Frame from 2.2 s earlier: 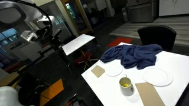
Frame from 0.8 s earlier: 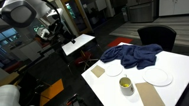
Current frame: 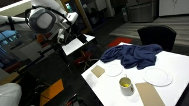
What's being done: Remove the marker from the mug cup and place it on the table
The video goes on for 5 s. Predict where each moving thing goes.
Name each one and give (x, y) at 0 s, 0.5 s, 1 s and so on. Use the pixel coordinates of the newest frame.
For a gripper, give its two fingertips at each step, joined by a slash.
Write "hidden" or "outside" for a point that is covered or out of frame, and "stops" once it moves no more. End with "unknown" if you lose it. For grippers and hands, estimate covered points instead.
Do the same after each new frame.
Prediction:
gripper: (89, 44)/(86, 38) (96, 47)/(96, 39) (102, 53)/(106, 44) (106, 64)/(113, 55) (109, 72)/(117, 64) (109, 73)/(117, 65) (110, 74)/(119, 66) (113, 76)/(120, 71) (114, 78)/(120, 73) (114, 78)/(119, 74) (115, 80)/(120, 76)

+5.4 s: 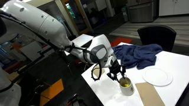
yellow marker: (126, 87) (126, 87) (126, 87) (127, 87) (127, 87) (129, 86) (127, 85) (118, 77) (109, 69) (99, 66) (97, 69)
gripper: (119, 82)/(124, 78) (123, 83)/(127, 80) (123, 84)/(127, 81) (124, 84)/(126, 82) (125, 85)/(129, 83) (127, 85)/(130, 84) (125, 84)/(127, 83) (119, 79)/(121, 77) (110, 69)/(112, 67) (99, 66)/(100, 64) (98, 69)/(99, 67)

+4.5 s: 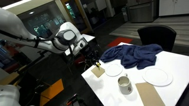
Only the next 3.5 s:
yellow marker: (99, 66) (97, 69) (97, 74) (100, 78) (102, 82) (103, 84) (103, 85) (103, 86)
gripper: (98, 66)/(100, 64) (98, 69)/(99, 67) (97, 74)/(99, 73) (101, 78)/(102, 77) (103, 82)/(104, 81) (104, 84)/(105, 82) (105, 85)/(107, 80) (103, 79)/(106, 72)

